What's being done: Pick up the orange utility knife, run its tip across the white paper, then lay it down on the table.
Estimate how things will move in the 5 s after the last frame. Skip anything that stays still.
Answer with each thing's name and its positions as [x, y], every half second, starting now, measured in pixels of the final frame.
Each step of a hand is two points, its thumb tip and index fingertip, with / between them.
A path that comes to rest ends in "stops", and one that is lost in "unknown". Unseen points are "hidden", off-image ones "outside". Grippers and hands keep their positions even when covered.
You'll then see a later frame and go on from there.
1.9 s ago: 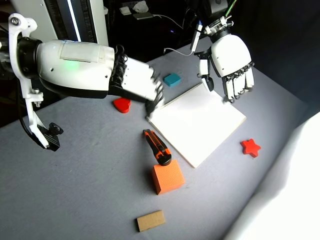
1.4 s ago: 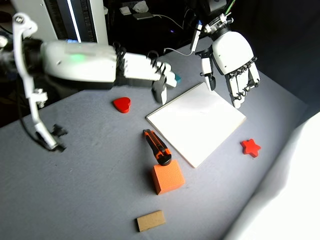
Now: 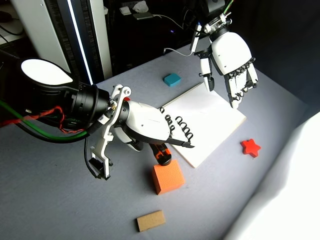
orange and black utility knife: [158, 147] [158, 147] [158, 147] [158, 147] hidden hidden hidden [163, 147] [178, 127] [182, 115] [181, 122]
orange cube: [169, 177] [169, 177] [169, 177] [169, 177] [168, 180] [166, 185] [164, 188] [159, 188] stops
left robot hand: [139, 149]/[186, 136] [143, 150]/[185, 136] [145, 156]/[185, 143] [146, 160]/[184, 148] [149, 162]/[178, 151] [152, 166]/[168, 156] [157, 168]/[164, 159] [163, 167]/[169, 158] [180, 148]/[184, 142] [188, 138]/[190, 132] [187, 144]/[189, 137]
right robot hand: [210, 90]/[235, 107] [211, 90]/[236, 107] [211, 90]/[236, 107] [210, 91]/[236, 107] [211, 91]/[237, 107] [213, 91]/[238, 106] [215, 91]/[241, 106] [218, 92]/[245, 106] [223, 92]/[250, 106] [227, 93]/[254, 106] [228, 93]/[256, 107]

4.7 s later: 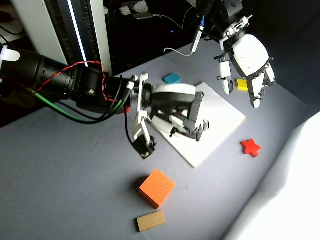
orange and black utility knife: [182, 116] [181, 126] [181, 124] [181, 119] [179, 118] [179, 109] [176, 111] [171, 110] [162, 106] [154, 102] [134, 106]
left robot hand: [189, 138]/[190, 133] [186, 147]/[188, 140] [186, 147]/[189, 140] [187, 142]/[189, 135] [186, 139]/[186, 132] [190, 130]/[183, 120] [188, 130]/[180, 121] [183, 129]/[175, 119] [176, 125]/[166, 114] [168, 121]/[158, 109] [145, 127]/[145, 119]

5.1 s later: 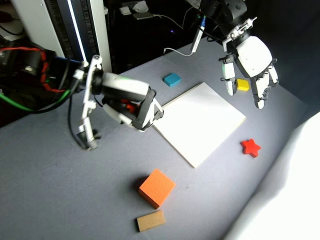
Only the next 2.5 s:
orange and black utility knife: [130, 107] [125, 134] [126, 144] [128, 154] [130, 156] [133, 158]
left robot hand: [140, 129]/[142, 121] [129, 141]/[135, 137] [131, 147]/[142, 146] [134, 154]/[149, 155] [120, 142]/[132, 149] [107, 131]/[116, 144]

